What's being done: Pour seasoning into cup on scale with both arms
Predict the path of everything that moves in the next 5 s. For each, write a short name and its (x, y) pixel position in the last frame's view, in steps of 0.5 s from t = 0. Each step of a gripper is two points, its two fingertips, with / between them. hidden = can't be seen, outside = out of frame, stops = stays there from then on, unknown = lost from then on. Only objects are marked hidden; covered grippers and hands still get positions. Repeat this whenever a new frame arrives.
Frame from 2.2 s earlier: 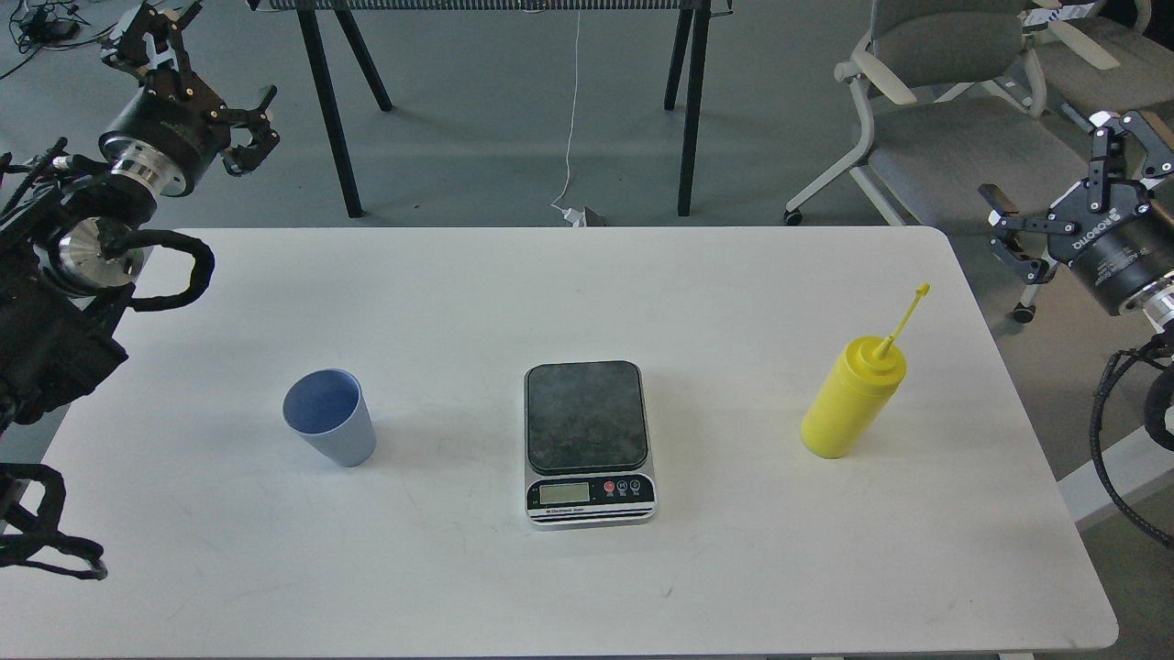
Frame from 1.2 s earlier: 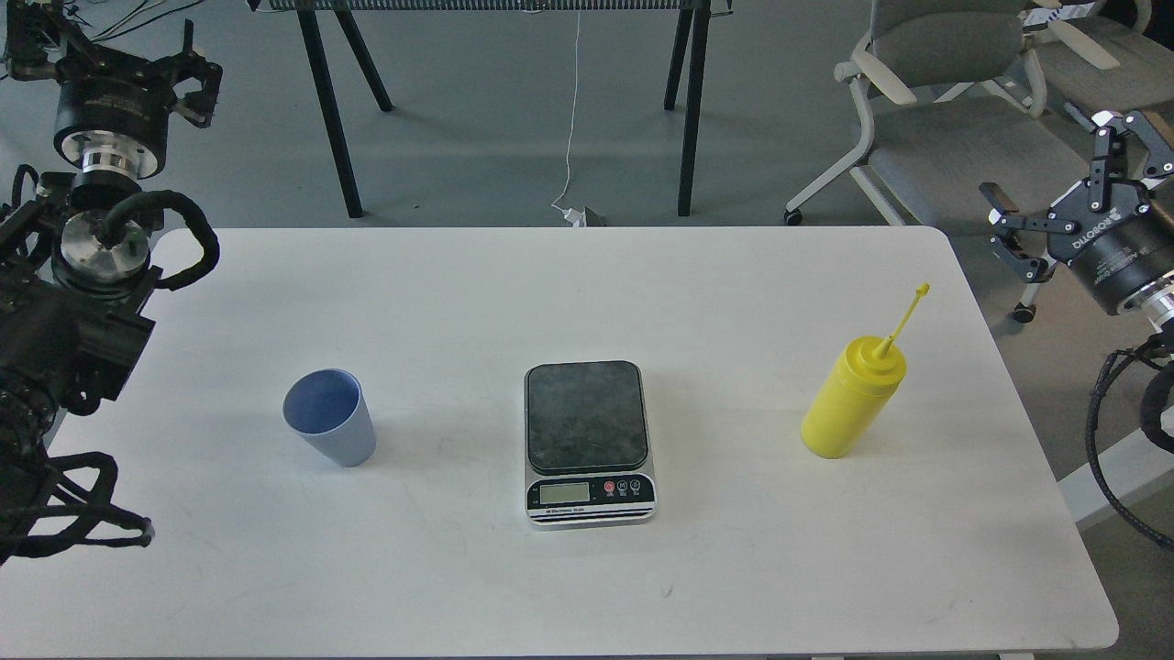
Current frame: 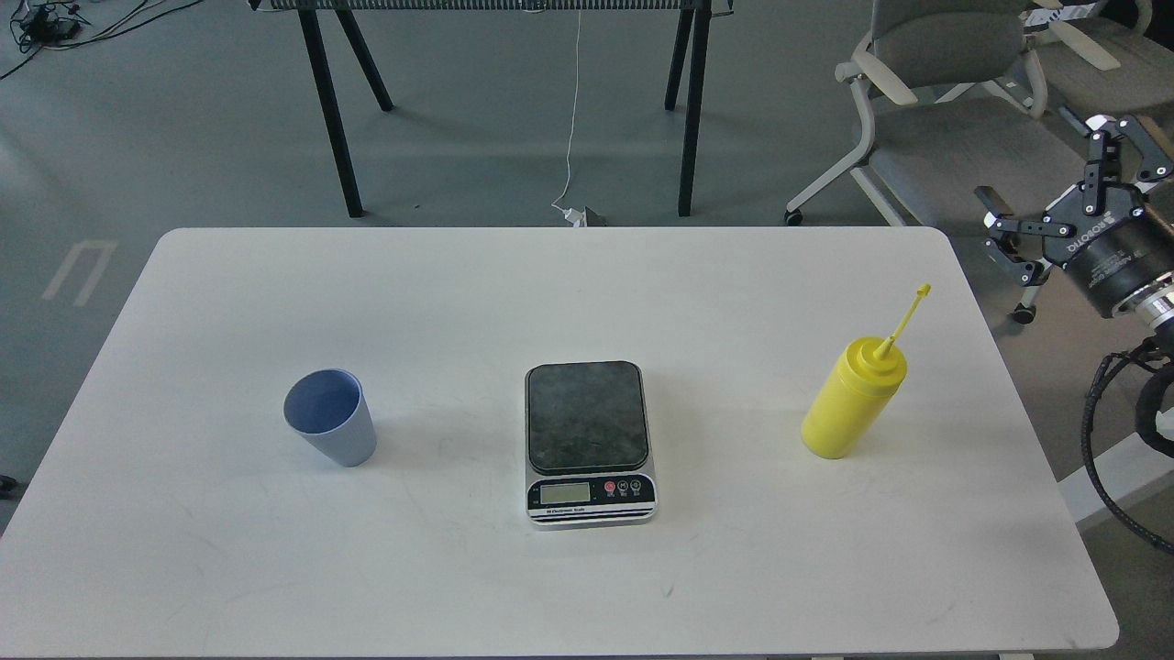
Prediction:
robot's left gripper: outside (459, 136)/(404, 102) outside (409, 2)/(369, 31) (406, 120)/(362, 126) (373, 332)/(328, 280) (340, 383)/(300, 326) (349, 396)/(311, 340) (345, 405)/(307, 350) (333, 404)/(311, 371) (334, 394)/(327, 383)
robot's right gripper: (1069, 106)/(989, 182) (1075, 111)/(995, 186) (1066, 119)/(987, 193) (1071, 118)/(992, 192) (1067, 129)/(989, 202) (1064, 143)/(988, 215) (1059, 148)/(984, 219) (1062, 152)/(987, 223) (1062, 158)/(988, 228) (1061, 164)/(987, 234) (1060, 174)/(987, 243)

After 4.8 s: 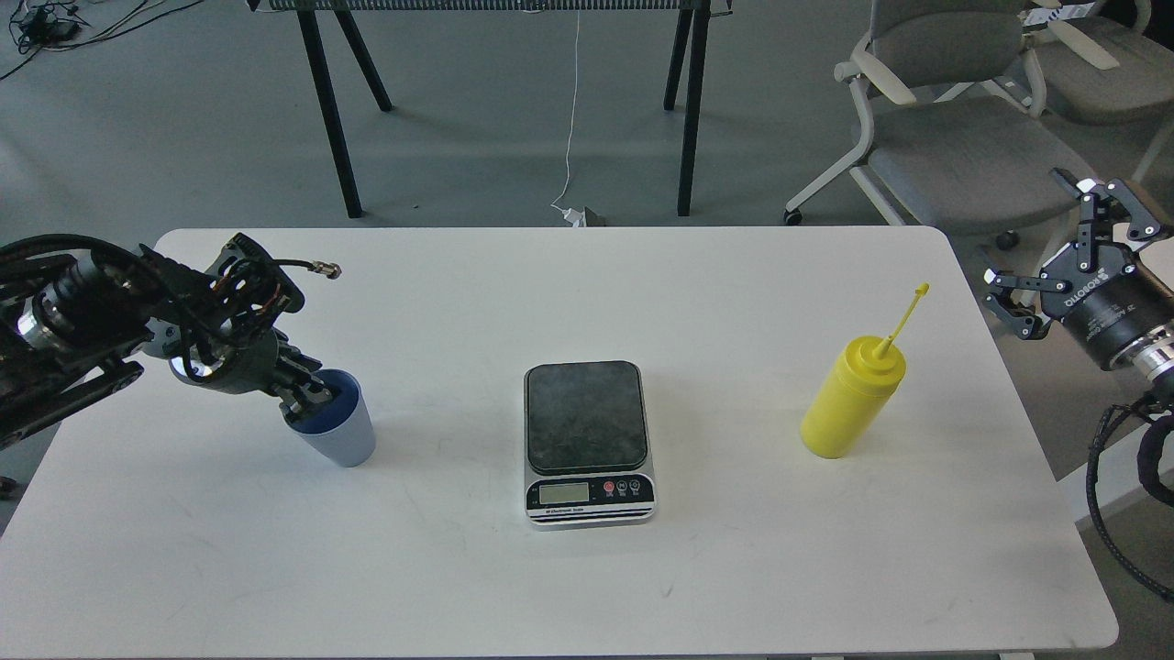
blue plastic cup: (332, 416) (347, 409) (345, 403) (341, 398) (339, 391) (338, 381) (339, 356) (420, 314) (534, 328) (593, 368) (600, 387)
robot's left gripper: (336, 399)/(321, 378) (335, 377)/(334, 376) (330, 374)/(330, 374) (327, 369)/(327, 369) (326, 365)/(326, 365) (325, 358)/(325, 358) (327, 331)/(327, 331) (402, 289)/(402, 289) (526, 295)/(526, 295) (591, 338)/(591, 338) (598, 359)/(598, 359)
robot's right gripper: (1060, 171)/(987, 240) (1061, 176)/(988, 245) (1060, 178)/(988, 246) (1060, 179)/(987, 248) (1057, 181)/(985, 250) (1057, 181)/(986, 249) (1057, 182)/(985, 250) (1052, 184)/(980, 252) (1050, 193)/(980, 260) (1051, 198)/(981, 265) (1050, 205)/(981, 270)

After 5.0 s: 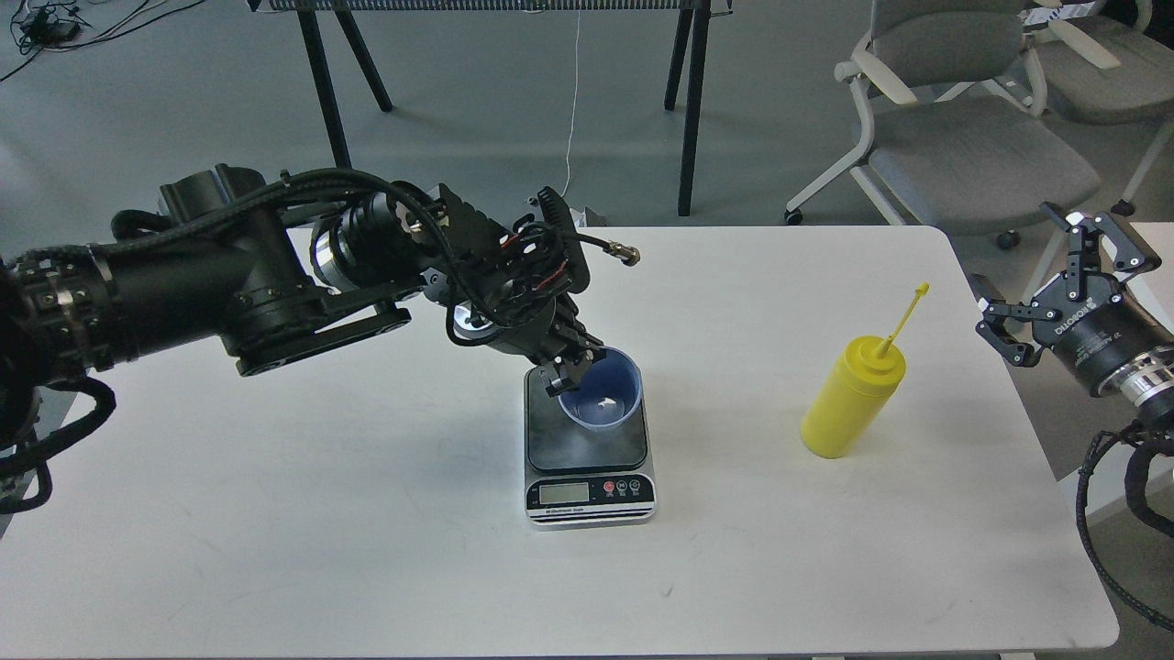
robot's left gripper: (598, 360)/(598, 360) (590, 365)/(589, 361) (596, 378)/(590, 352) (592, 348)/(578, 306) (639, 205)/(591, 162) outside outside outside/(268, 19) outside/(287, 58) (248, 2)/(291, 85) (254, 15)/(295, 97)
robot's right gripper: (1050, 205)/(981, 271) (1050, 208)/(981, 273) (1050, 215)/(981, 279) (1050, 214)/(981, 279) (1039, 206)/(974, 273) (1002, 145)/(943, 220) (983, 142)/(924, 217) (994, 26)/(916, 116) outside outside/(1101, 354) (1081, 378)/(989, 402)

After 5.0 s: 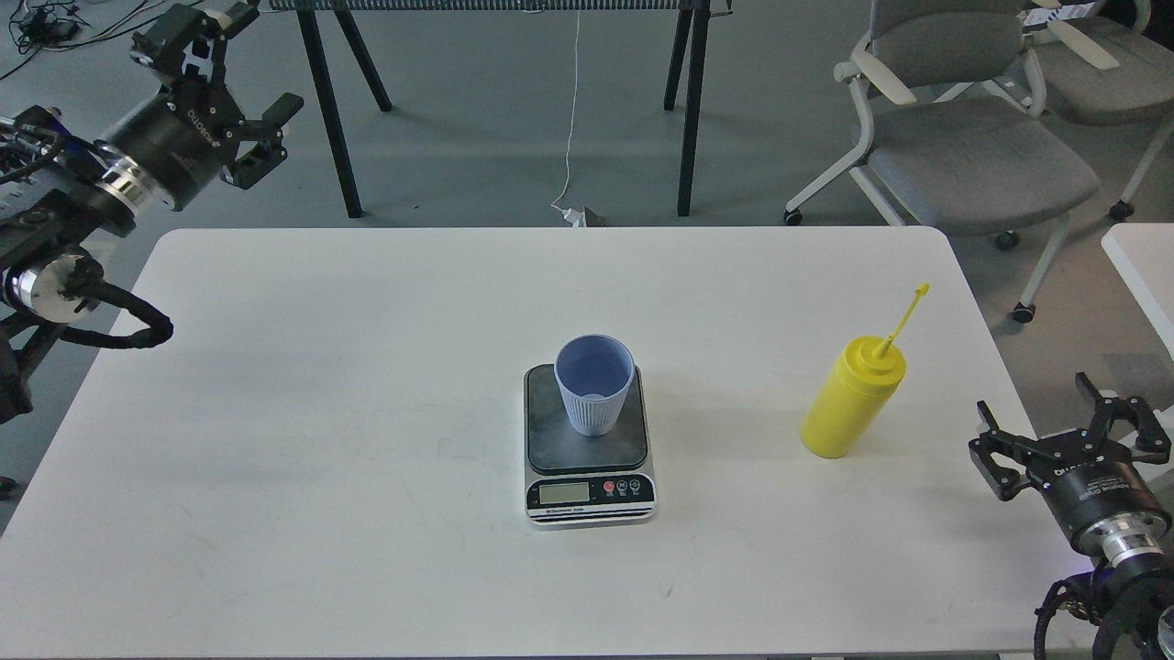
yellow squeeze bottle: (855, 394) (855, 394) (855, 394) (855, 394) (855, 394) (855, 394) (855, 394) (843, 388) (935, 217) (897, 70) (765, 51)
robot's left gripper: (254, 14)/(296, 96) (255, 18)/(296, 99) (256, 27)/(296, 108) (263, 42)/(300, 121) (264, 50)/(301, 128) (262, 61)/(298, 138) (264, 72)/(299, 148) (260, 84)/(296, 159) (261, 82)/(297, 157) (297, 85)/(333, 159) (295, 60)/(338, 136)
robot's right gripper: (1084, 377)/(992, 401) (978, 395)/(896, 423) (945, 411)/(867, 438) (901, 417)/(825, 446) (905, 402)/(829, 429) (892, 390)/(817, 417) (887, 380)/(813, 405) (837, 366)/(829, 369) (919, 206)/(910, 209) outside (724, 19)/(726, 26)

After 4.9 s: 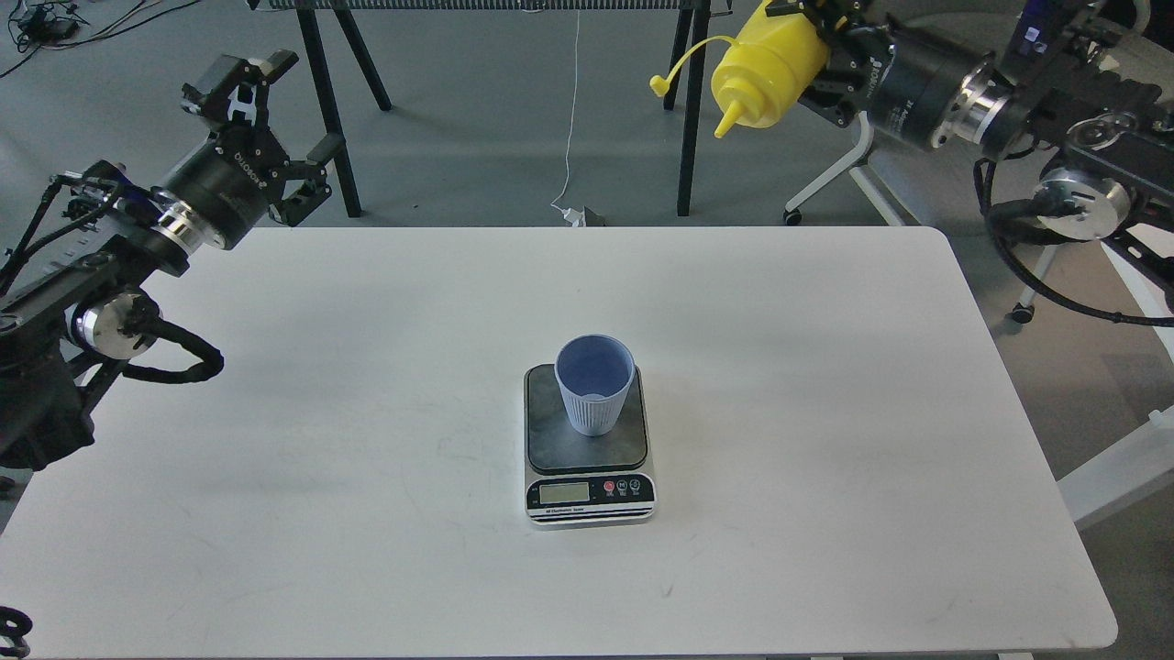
yellow squeeze bottle: (785, 44) (664, 88) (595, 159) (575, 197) (583, 172) (611, 88) (640, 4) hidden (954, 264) (899, 325) (888, 357)
robot's left gripper: (296, 60)/(339, 136) (297, 58)/(343, 133) (293, 61)/(340, 136) (293, 67)/(339, 141) (294, 70)/(339, 144) (295, 76)/(340, 149) (267, 86)/(310, 159) (262, 130)/(300, 200) (291, 154)/(322, 223) (289, 163)/(318, 231) (296, 165)/(325, 232)
robot's right gripper: (756, 6)/(757, 13) (619, 90)/(623, 94) (565, 154)/(570, 155) (542, 198)/(547, 198) (553, 230)/(559, 229) (556, 223)/(561, 223) outside outside (957, 224)/(949, 223) (884, 304)/(876, 303) (888, 335)/(876, 335)

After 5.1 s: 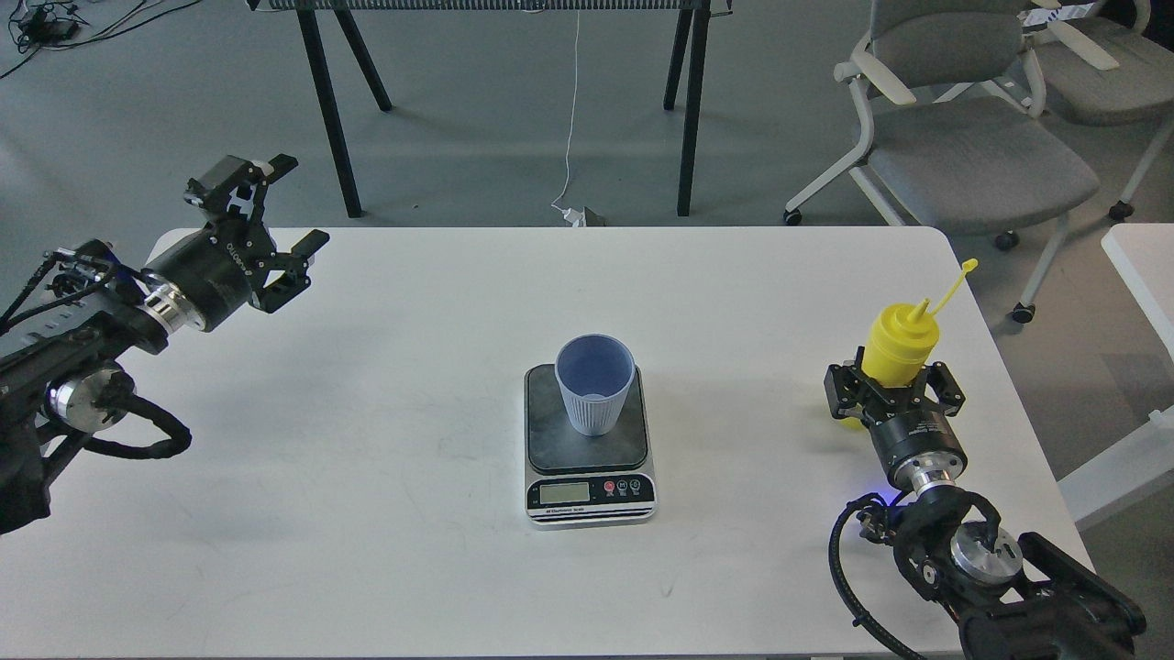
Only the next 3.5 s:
yellow squeeze bottle: (886, 363) (871, 367) (855, 370) stops
robot's left gripper: (296, 164)/(325, 232) (296, 170)/(324, 237) (296, 171)/(324, 239) (297, 171)/(325, 239) (292, 165)/(321, 233) (288, 136)/(321, 206) (288, 62)/(331, 139) (283, 61)/(327, 138)
robot's right gripper: (886, 340)/(871, 340) (871, 344)/(840, 345) (886, 348)/(813, 354) (941, 391)/(863, 397) (996, 471)/(913, 484) outside/(1138, 372) outside/(1146, 113) (1019, 57)/(930, 122)

